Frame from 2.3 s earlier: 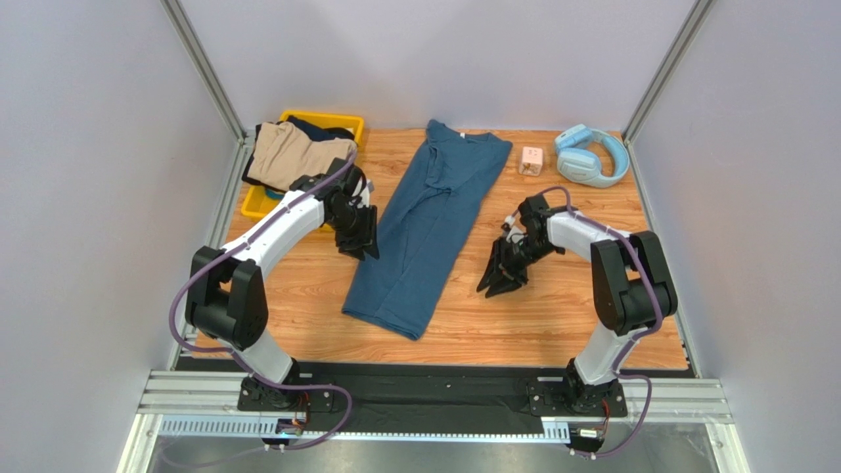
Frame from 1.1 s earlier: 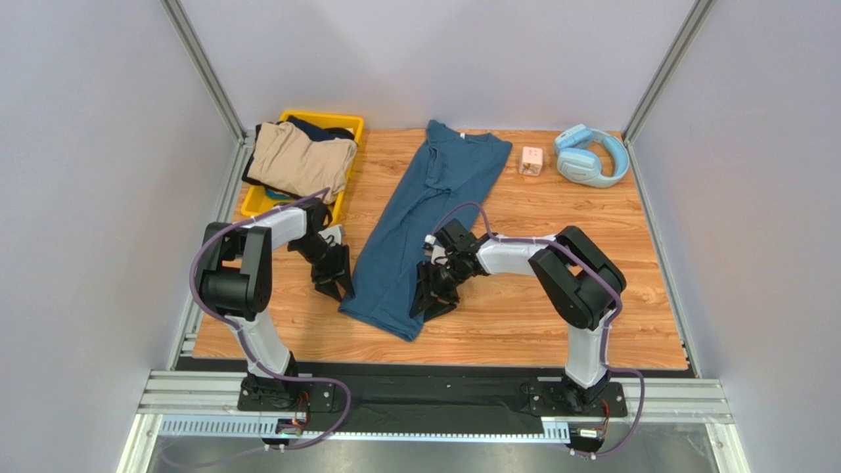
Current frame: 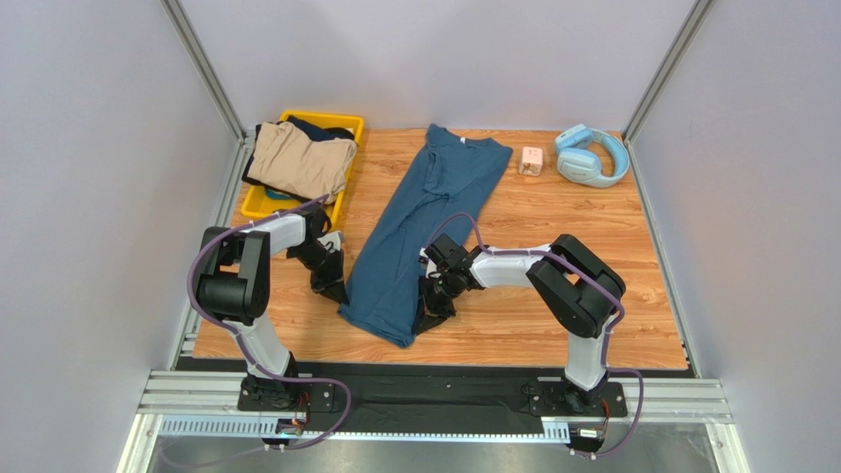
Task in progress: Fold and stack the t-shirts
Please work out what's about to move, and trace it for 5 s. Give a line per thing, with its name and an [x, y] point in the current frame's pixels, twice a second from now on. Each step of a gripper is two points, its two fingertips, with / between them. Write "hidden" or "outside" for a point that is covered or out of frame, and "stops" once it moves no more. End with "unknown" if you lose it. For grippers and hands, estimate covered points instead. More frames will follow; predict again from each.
blue t-shirt: [423, 236] [428, 233] [435, 210] [438, 200] [445, 196] stops
robot's left gripper: [348, 304]/[348, 304] [356, 300]/[356, 300] [368, 239]/[368, 239] [396, 203]/[396, 203] [414, 201]/[414, 201] [422, 193]/[422, 193] [411, 192]/[415, 190] [392, 178]/[397, 176] [415, 240]/[418, 239] [420, 231]/[423, 231] [424, 232]/[426, 231]
robot's right gripper: [416, 334]/[416, 334] [438, 332]/[438, 332] [451, 264]/[451, 264] [467, 226]/[467, 226] [474, 215]/[474, 215] [477, 212]/[479, 213] [483, 204]/[491, 209] [487, 194]/[494, 200] [449, 229]/[458, 233] [444, 229]/[452, 233] [443, 225]/[451, 228]

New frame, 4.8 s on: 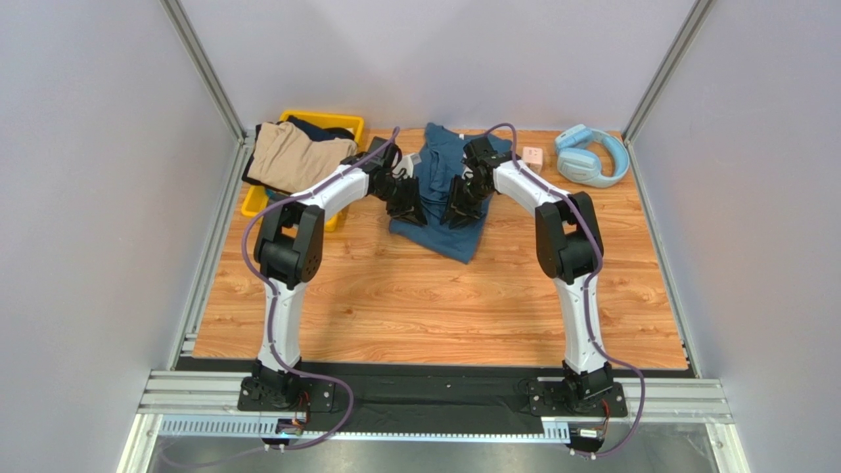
blue t-shirt: [448, 193] [445, 196] [442, 201] [438, 207] [430, 208] [413, 210] [409, 213] [410, 214] [417, 216] [422, 217] [424, 218]
robot's left gripper: [424, 224]/[427, 224] [422, 239]/[423, 239] [416, 251]/[418, 251] [416, 253]/[417, 252] [413, 256]/[413, 256] [407, 267]/[407, 267] [404, 271]/[404, 271] [390, 258]/[394, 258] [397, 234]/[400, 233] [379, 237]/[382, 237] [369, 229]/[379, 227]
robot's right gripper: [442, 223]/[450, 226] [446, 211]/[454, 214] [463, 187]/[471, 190] [454, 223]/[462, 225] [450, 241]/[457, 242] [439, 222]/[447, 223] [438, 210]/[446, 212] [443, 214]/[450, 215] [449, 217]/[456, 218] [457, 225]/[464, 226] [472, 206]/[484, 209]

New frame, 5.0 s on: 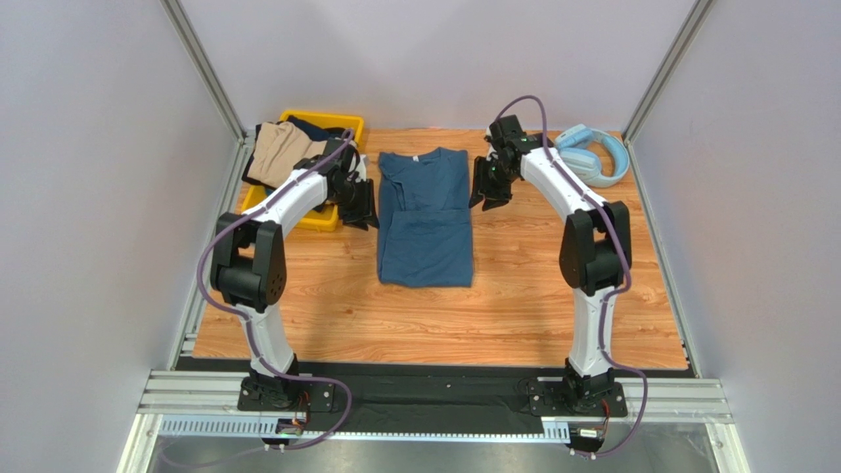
robot's left gripper: [369, 229]/[379, 227] [377, 267]/[387, 264] [379, 274]/[388, 270] [374, 284]/[383, 280] [375, 284]/[384, 280] [376, 284]/[385, 280] [378, 284]/[388, 280] [382, 284]/[390, 280] [384, 284]/[392, 280] [393, 280]/[393, 280] [391, 276]/[391, 276]
robot's right gripper: [472, 206]/[484, 209] [479, 265]/[494, 268] [465, 268]/[479, 273] [466, 267]/[480, 273] [469, 259]/[483, 267] [465, 255]/[478, 263] [453, 263]/[467, 271] [463, 283]/[477, 291] [456, 281]/[470, 290] [463, 285]/[463, 286] [470, 280]/[470, 280]

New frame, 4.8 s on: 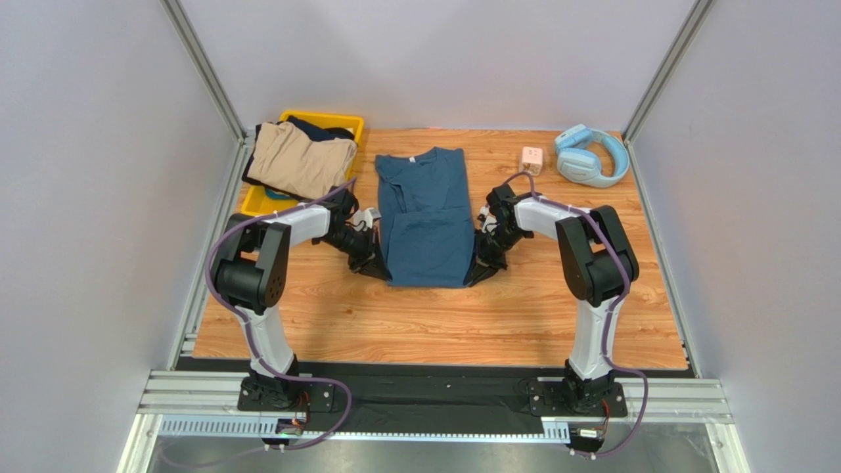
blue t-shirt: [426, 218] [423, 203] [426, 182] [428, 177] [427, 162] [427, 163] [427, 163] [427, 163] [429, 164] [429, 165] [435, 189]
robot's left gripper: [391, 279]/[391, 279] [393, 253]/[393, 253] [394, 190]/[394, 190] [394, 173]/[394, 173] [390, 152]/[390, 152] [383, 161]/[395, 155] [370, 146]/[385, 139] [406, 180]/[417, 176] [403, 193]/[413, 190] [404, 198]/[412, 195] [401, 228]/[408, 225]
robot's right gripper: [468, 283]/[468, 283] [465, 235]/[465, 235] [453, 190]/[453, 190] [459, 180]/[459, 180] [456, 157]/[456, 157] [453, 150]/[462, 158] [470, 125]/[477, 135] [443, 164]/[451, 171] [449, 185]/[458, 190] [451, 186]/[458, 191] [455, 218]/[461, 221]

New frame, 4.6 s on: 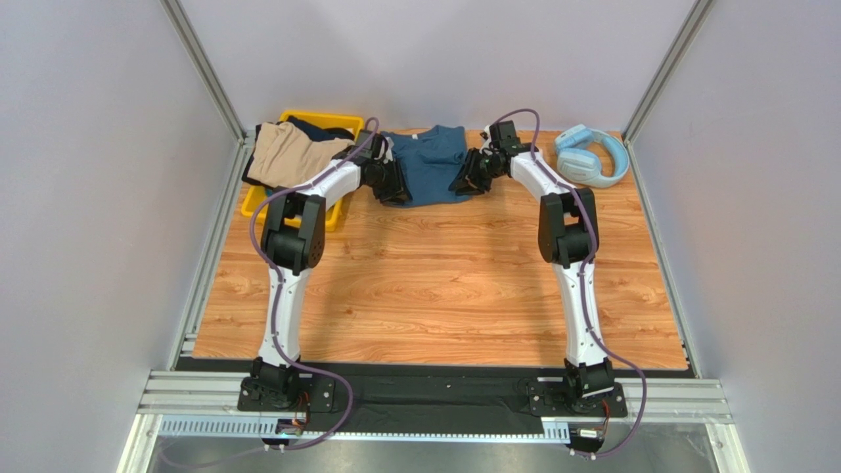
blue t-shirt: [428, 167] [437, 198] [446, 228] [455, 234] [455, 234] [455, 234] [455, 234] [455, 231] [458, 215] [464, 204] [468, 198]
robot's left gripper: [404, 203]/[412, 200] [399, 235]/[406, 233] [391, 297]/[399, 296] [380, 296]/[393, 296] [386, 255]/[399, 254] [370, 263]/[383, 263] [373, 268]/[385, 268] stops
robot's right gripper: [453, 189]/[459, 193] [456, 229]/[462, 233] [463, 278]/[470, 280] [468, 273]/[482, 276] [463, 188]/[484, 188] [454, 204]/[473, 203] [451, 226]/[470, 226] [454, 229]/[457, 229] [455, 202]/[455, 202] [456, 184]/[456, 184] [475, 161]/[475, 161]

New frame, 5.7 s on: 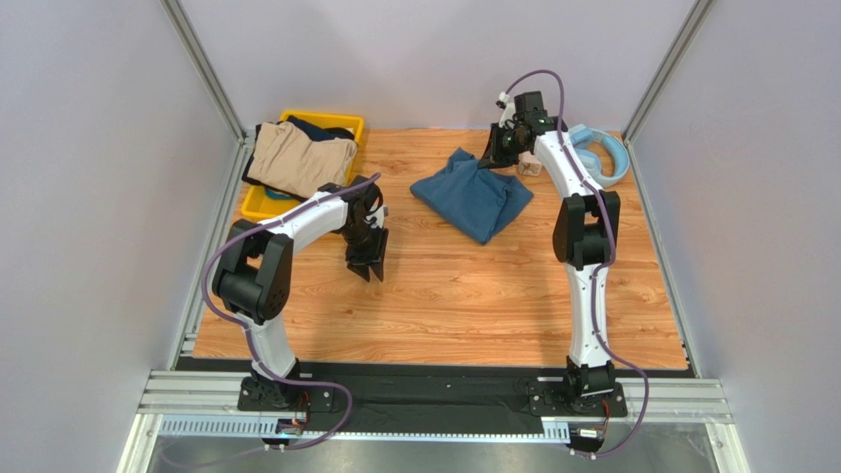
blue t-shirt: [473, 196] [482, 188] [487, 184] [487, 185] [486, 187] [489, 188] [490, 213] [477, 262] [470, 273] stops
robot's left gripper: [371, 280]/[382, 280] [373, 283]/[384, 283] [374, 286]/[385, 286] [375, 284]/[386, 284] [386, 251]/[397, 251] [386, 257]/[396, 256] [385, 258]/[396, 258] [399, 227]/[410, 226] [436, 249]/[445, 249] [434, 247]/[446, 248] [437, 254]/[437, 254]
robot's right gripper: [483, 167]/[483, 167] [495, 157]/[495, 157] [510, 150]/[510, 150] [517, 157]/[526, 159] [507, 155]/[515, 158] [466, 186]/[474, 189] [475, 212]/[482, 214] [455, 282]/[466, 282] [477, 254]/[496, 254] [488, 259]/[511, 257] [504, 267]/[504, 267]

